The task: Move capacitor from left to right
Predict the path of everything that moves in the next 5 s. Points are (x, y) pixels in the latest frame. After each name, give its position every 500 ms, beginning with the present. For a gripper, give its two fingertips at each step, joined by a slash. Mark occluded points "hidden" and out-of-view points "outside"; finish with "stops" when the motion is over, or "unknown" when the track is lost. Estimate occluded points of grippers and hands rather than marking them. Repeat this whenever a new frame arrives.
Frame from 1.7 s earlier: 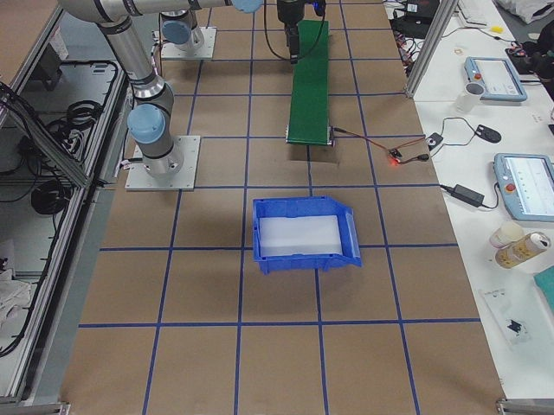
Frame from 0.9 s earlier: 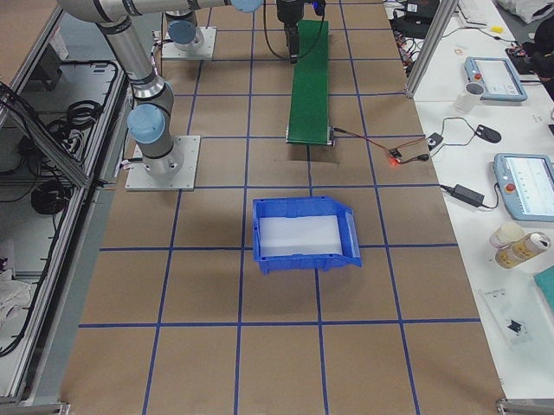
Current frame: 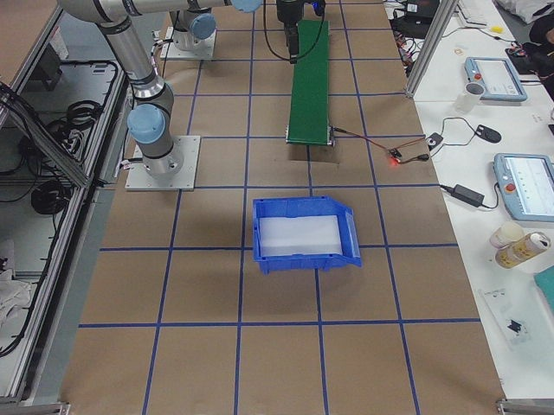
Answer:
robot's left gripper: outside outside outside outside outside outside outside outside outside outside outside/(321, 4)

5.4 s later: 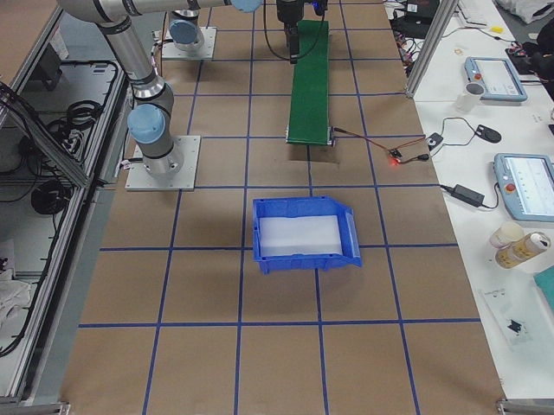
robot's left gripper: (322, 8)/(322, 12) (325, 18)/(325, 21) (325, 24)/(326, 28) (321, 24)/(322, 28) (319, 24)/(319, 28) (317, 28)/(317, 32) (319, 18)/(320, 29) outside/(317, 9) outside outside outside
robot's right gripper: (291, 48)/(294, 64) (291, 48)/(294, 64) (291, 48)/(294, 64) (296, 48)/(299, 62) (299, 64)/(303, 78) (304, 82)/(307, 97) (309, 84)/(311, 102) (307, 92)/(309, 108) (311, 100)/(312, 119) (310, 103)/(310, 123) (311, 104)/(310, 125)

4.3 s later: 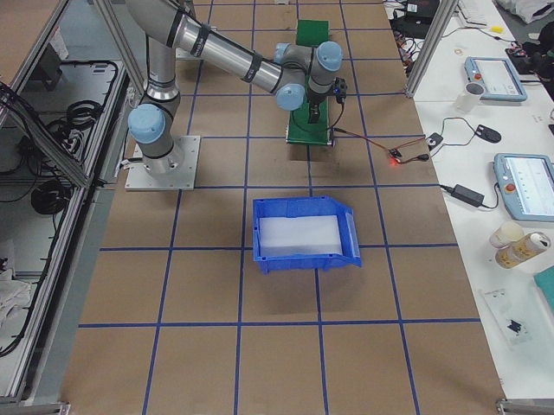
small dark capacitor: hidden hidden hidden hidden hidden hidden hidden (318, 96) (318, 101) (318, 109) (321, 116)
robot's right gripper: (309, 103)/(310, 122) (310, 103)/(310, 123) (311, 104)/(311, 125) (311, 104)/(311, 125) (313, 105)/(314, 125) (313, 105)/(313, 125) (312, 98)/(311, 117) (311, 89)/(309, 108) (311, 92)/(310, 110) (310, 102)/(310, 118) (310, 113)/(311, 119)

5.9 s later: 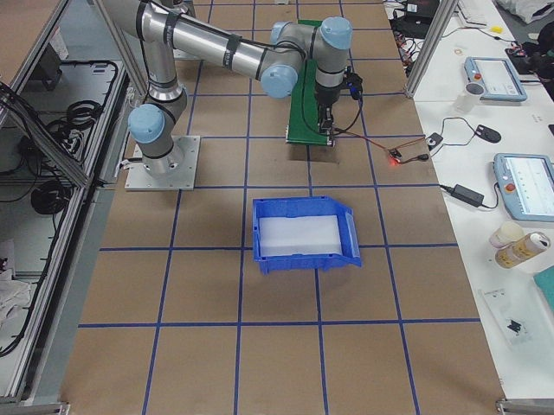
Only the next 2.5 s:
small dark capacitor: (325, 130) (315, 190) (307, 215) (300, 231) (295, 241) (295, 241)
robot's right gripper: (321, 125)/(322, 132) (307, 181)/(311, 189) (303, 226)/(306, 235) (301, 220)/(309, 236) (303, 147)/(317, 169) (292, 69)/(300, 89)

